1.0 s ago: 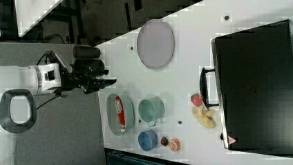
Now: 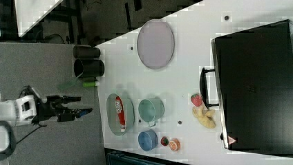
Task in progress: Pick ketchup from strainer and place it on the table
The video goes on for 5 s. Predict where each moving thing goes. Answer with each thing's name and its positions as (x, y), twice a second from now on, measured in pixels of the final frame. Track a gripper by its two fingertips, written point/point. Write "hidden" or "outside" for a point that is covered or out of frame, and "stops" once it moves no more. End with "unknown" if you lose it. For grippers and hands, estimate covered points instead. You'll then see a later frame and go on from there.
red ketchup bottle: (120, 113) (120, 113) (120, 113) (120, 112) (120, 111) (120, 111) (115, 113) (99, 117) (104, 110) (122, 95) (138, 82)
black robot gripper: (92, 110)/(81, 99) (93, 112)/(85, 107) (95, 115)/(90, 115) (105, 113)/(101, 113) (116, 111)/(113, 111) (124, 110)/(122, 110) (119, 113)/(117, 113) (104, 117)/(101, 117) (110, 110)/(106, 109) (128, 96)/(124, 94) (146, 83)/(141, 81)

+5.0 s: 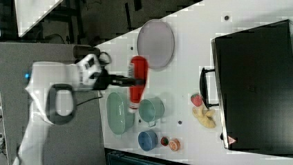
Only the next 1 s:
red ketchup bottle: (137, 82) (151, 88) (165, 93)
black robot gripper: (145, 82)/(140, 81) (158, 89)/(154, 86) (171, 95)/(168, 92)

